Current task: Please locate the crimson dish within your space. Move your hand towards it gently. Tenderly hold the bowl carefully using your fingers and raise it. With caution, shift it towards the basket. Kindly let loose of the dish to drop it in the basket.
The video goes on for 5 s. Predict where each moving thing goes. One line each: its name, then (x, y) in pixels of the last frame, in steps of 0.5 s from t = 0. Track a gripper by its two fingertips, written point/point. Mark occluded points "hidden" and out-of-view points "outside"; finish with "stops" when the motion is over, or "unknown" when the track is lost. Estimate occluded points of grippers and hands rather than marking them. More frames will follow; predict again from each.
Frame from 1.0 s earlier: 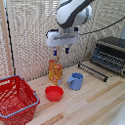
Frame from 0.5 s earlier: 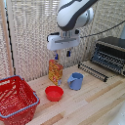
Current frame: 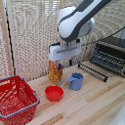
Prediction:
red bowl: (54, 93) (54, 93) (54, 93) (54, 93) (54, 94) (53, 96) (53, 86) (53, 72) (48, 59) (33, 52) (18, 58)
gripper: (71, 65)/(61, 68) (70, 75)/(60, 79) (69, 88)/(58, 91) (69, 95)/(58, 98) (67, 96)/(60, 98) (63, 97)/(62, 97) (62, 90)/(62, 91) (62, 72)/(62, 72) (58, 56)/(57, 56) (43, 51)/(43, 51) (27, 57)/(27, 57)

